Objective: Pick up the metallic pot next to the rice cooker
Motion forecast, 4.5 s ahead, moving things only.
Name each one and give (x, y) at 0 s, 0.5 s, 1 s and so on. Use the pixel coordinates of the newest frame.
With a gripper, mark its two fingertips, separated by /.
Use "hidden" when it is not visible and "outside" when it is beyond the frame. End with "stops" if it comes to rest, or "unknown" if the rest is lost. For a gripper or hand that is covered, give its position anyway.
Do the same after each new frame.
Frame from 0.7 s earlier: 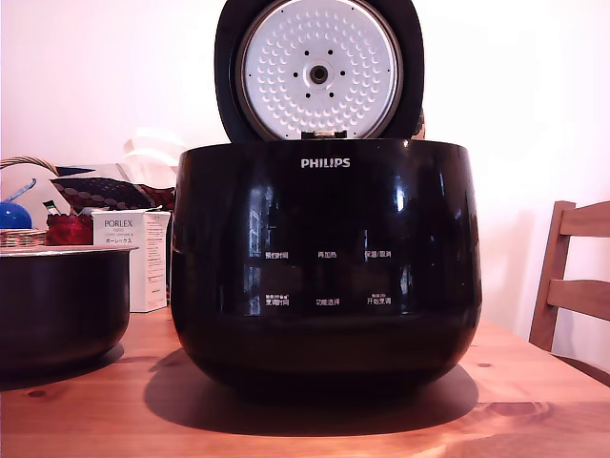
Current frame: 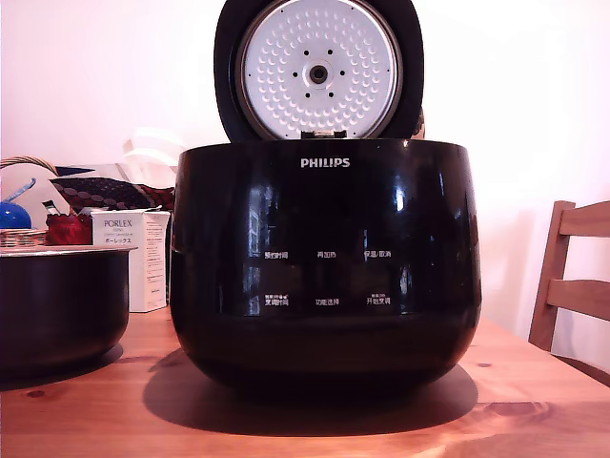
dark metallic pot: (21, 310) (21, 310) (21, 310) (21, 310) (21, 310) (21, 310) (19, 302) (8, 293) (4, 233) (10, 145)
black robot gripper: outside outside outside outside (0, 254)/(5, 237) (4, 325)/(18, 310) (13, 313)/(24, 303) (5, 302)/(10, 292) (0, 240)/(3, 231) (2, 150)/(9, 140)

